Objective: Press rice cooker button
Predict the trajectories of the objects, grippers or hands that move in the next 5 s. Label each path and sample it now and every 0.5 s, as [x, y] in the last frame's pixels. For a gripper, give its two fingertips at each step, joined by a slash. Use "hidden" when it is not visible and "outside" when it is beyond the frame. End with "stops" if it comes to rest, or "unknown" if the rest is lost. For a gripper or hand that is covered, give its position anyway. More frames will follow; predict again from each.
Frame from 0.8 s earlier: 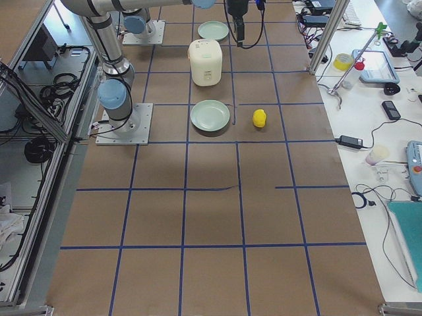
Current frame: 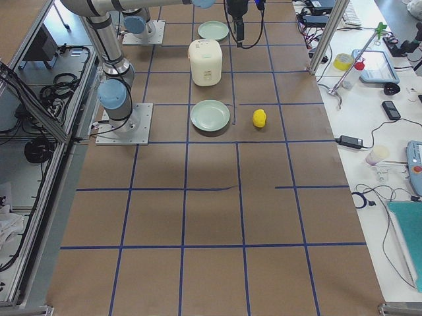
cream rice cooker lid: [205, 50] [205, 50] [205, 50] [205, 50] [205, 50] [205, 50] [205, 50] [205, 49] [205, 46] [203, 32] [202, 26]
black robot gripper: [239, 47]/[241, 47] [234, 46]/[235, 46] [229, 45]/[230, 45] [222, 47]/[223, 47] [212, 50]/[214, 50] [208, 53]/[209, 53] [208, 55]/[209, 55] [209, 56]/[210, 56] [212, 54]/[213, 54] [220, 49]/[221, 49] [227, 48]/[228, 48]

